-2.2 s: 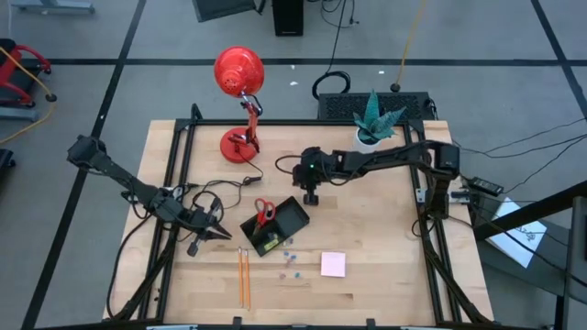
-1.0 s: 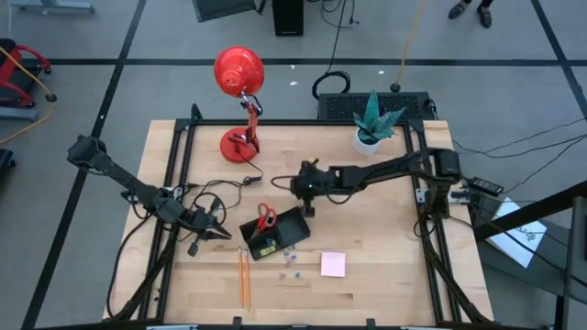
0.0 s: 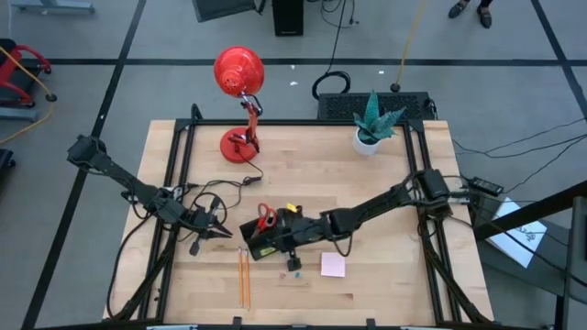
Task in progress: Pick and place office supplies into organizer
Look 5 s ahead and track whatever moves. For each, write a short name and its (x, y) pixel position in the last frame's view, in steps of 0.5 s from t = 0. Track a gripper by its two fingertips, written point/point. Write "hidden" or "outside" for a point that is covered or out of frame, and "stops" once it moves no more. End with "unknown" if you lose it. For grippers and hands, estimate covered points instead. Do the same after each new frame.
black desk organizer: (274, 233) (273, 233) (273, 232) (270, 225) (269, 219) (271, 219) (271, 216) stops
red-handled scissors: (265, 219) (265, 220) (263, 217) (262, 209) (263, 203) (264, 202) (265, 199) stops
robot's left gripper: (232, 236)/(231, 238) (232, 236)/(231, 238) (232, 237)/(231, 239) (232, 235)/(231, 237) (236, 228)/(236, 230) (240, 224)/(240, 226) (242, 216)/(242, 218) (241, 229)/(241, 231) (234, 246)/(233, 248) stops
robot's right gripper: (265, 245)/(265, 245) (258, 245)/(258, 245) (257, 236)/(257, 236) (255, 224)/(255, 224) (251, 220)/(251, 220) (261, 232)/(261, 231) (266, 236)/(266, 236) (268, 237)/(268, 237) (294, 253)/(294, 250) (296, 271)/(298, 261) (297, 280)/(300, 271)

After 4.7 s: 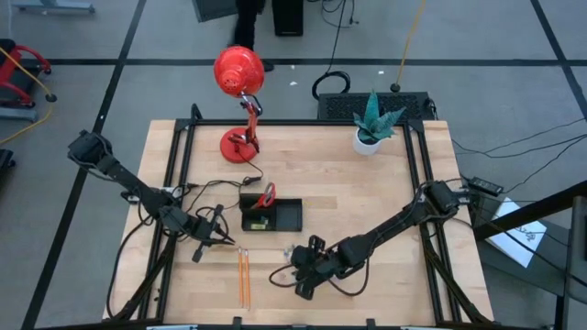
robot's right gripper: (293, 275)/(295, 265) (296, 281)/(299, 272) (299, 276)/(303, 267) (308, 276)/(311, 270) (311, 276)/(311, 274) (303, 274)/(303, 274) (299, 269)/(299, 269) (304, 265)/(305, 263) (311, 262)/(315, 254) (313, 262)/(317, 255) (313, 261)/(314, 259)

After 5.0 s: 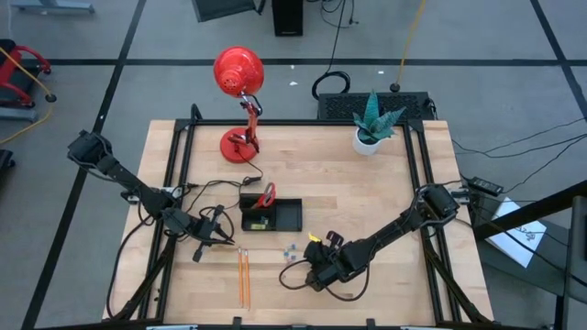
robot's right gripper: (313, 261)/(314, 259) (304, 261)/(305, 258) (270, 242)/(271, 238) (260, 225)/(260, 222) (257, 224)/(258, 221) (260, 222)/(260, 219) (261, 223)/(262, 220) (261, 223)/(262, 220) (260, 223)/(261, 220) (259, 225)/(260, 220) (252, 227)/(253, 221)

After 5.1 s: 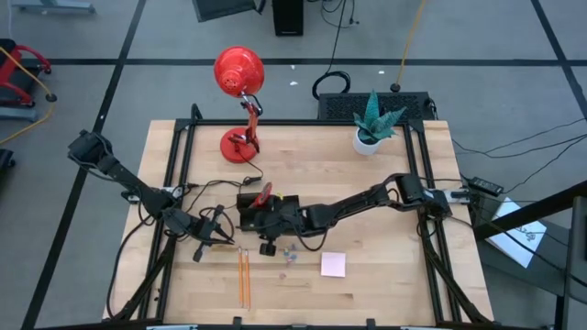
robot's left gripper: (235, 243)/(234, 245) (235, 243)/(234, 245) (235, 243)/(234, 245) (240, 255)/(239, 257) (271, 270)/(270, 273) (284, 264)/(282, 280) (282, 278)/(272, 292) (287, 272)/(276, 285) stops
robot's right gripper: (252, 228)/(253, 222) (255, 231)/(256, 225) (272, 233)/(273, 228) (299, 212)/(299, 211) (309, 208)/(309, 208) (316, 209)/(316, 209) stops

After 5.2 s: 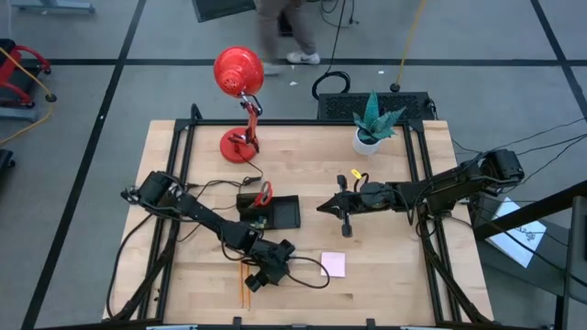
robot's left gripper: (288, 272)/(277, 284) (285, 275)/(279, 281) (285, 275)/(283, 277) (290, 278)/(287, 282) (278, 242)/(276, 247) (266, 241)/(265, 245) (256, 227)/(257, 230) (256, 220)/(257, 224) (255, 222)/(256, 226) stops

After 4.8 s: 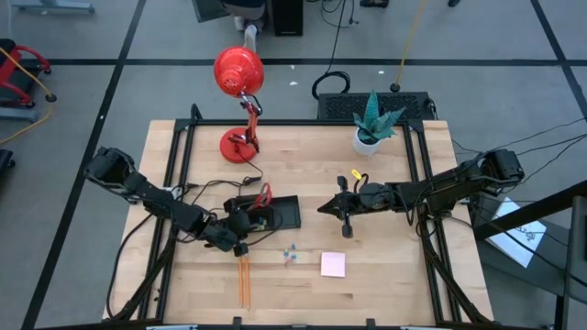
robot's left gripper: (256, 223)/(257, 228) (260, 224)/(261, 231) (275, 241)/(273, 249) (281, 266)/(279, 273) (287, 257)/(284, 270) (288, 262)/(285, 272) (290, 262)/(288, 272) (289, 264)/(288, 269) (289, 267)/(289, 269) (282, 261)/(282, 263) (261, 243)/(261, 245)

